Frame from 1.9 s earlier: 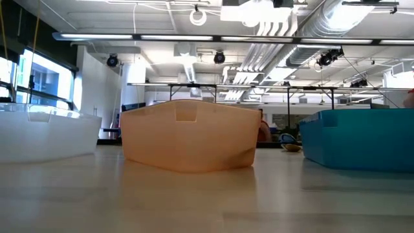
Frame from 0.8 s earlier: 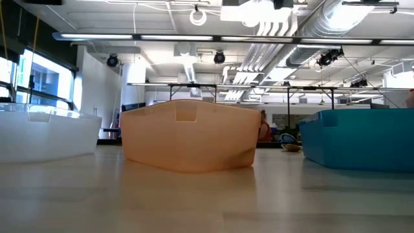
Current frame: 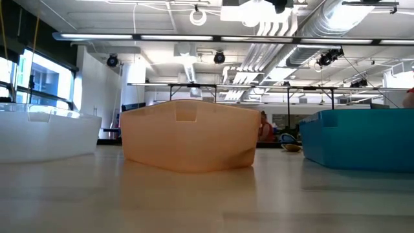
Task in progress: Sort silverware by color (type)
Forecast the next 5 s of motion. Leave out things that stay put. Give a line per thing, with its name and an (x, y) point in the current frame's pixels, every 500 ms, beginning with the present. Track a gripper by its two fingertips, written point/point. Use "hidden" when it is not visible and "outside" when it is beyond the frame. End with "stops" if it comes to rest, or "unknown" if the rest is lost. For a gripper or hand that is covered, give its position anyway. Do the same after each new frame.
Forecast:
robot's right gripper: outside outside outside/(243, 5) outside/(243, 8) outside/(243, 8) outside/(244, 8) outside/(244, 9) (243, 1)/(244, 10) stops

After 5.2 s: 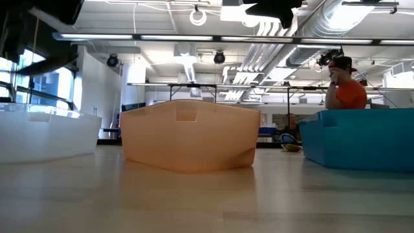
dark metal spoon: (45, 64) hidden hidden hidden hidden hidden hidden (179, 9) (185, 38) (195, 69) (199, 107)
robot's left gripper: outside outside outside outside outside outside outside outside (188, 36)/(188, 36) (197, 75)/(197, 75) (179, 122)/(179, 122)
robot's right gripper: (244, 4)/(245, 13) outside/(244, 9) outside outside outside outside outside outside outside outside outside

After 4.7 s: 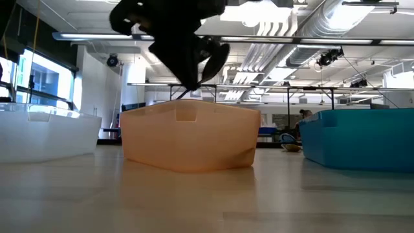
dark metal spoon: (198, 83) (201, 123) hidden hidden hidden hidden hidden hidden hidden hidden hidden
robot's left gripper: (185, 93)/(185, 93) (180, 134)/(180, 134) (175, 156)/(174, 157) (178, 156)/(173, 156) (178, 151)/(168, 149) (174, 77)/(167, 70) outside outside outside stops

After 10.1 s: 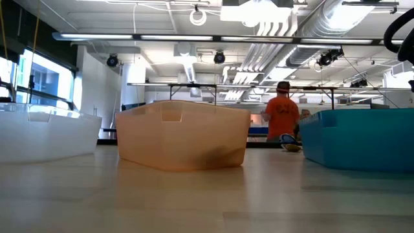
dark metal utensil: hidden hidden (395, 69) (271, 36) (202, 4) hidden hidden hidden hidden hidden hidden
robot's right gripper: outside outside outside (246, 32)/(246, 32) outside outside outside outside outside outside outside

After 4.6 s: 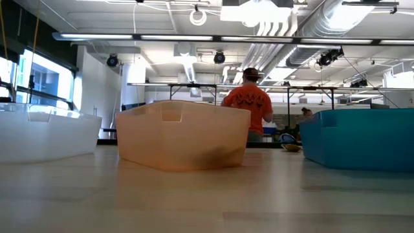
robot's right gripper: outside outside outside (178, 46)/(178, 46) (178, 111)/(178, 111) (181, 133)/(181, 133) (181, 133)/(182, 133) (179, 131)/(184, 134) (177, 91)/(184, 99) (234, 24)/(237, 32) outside

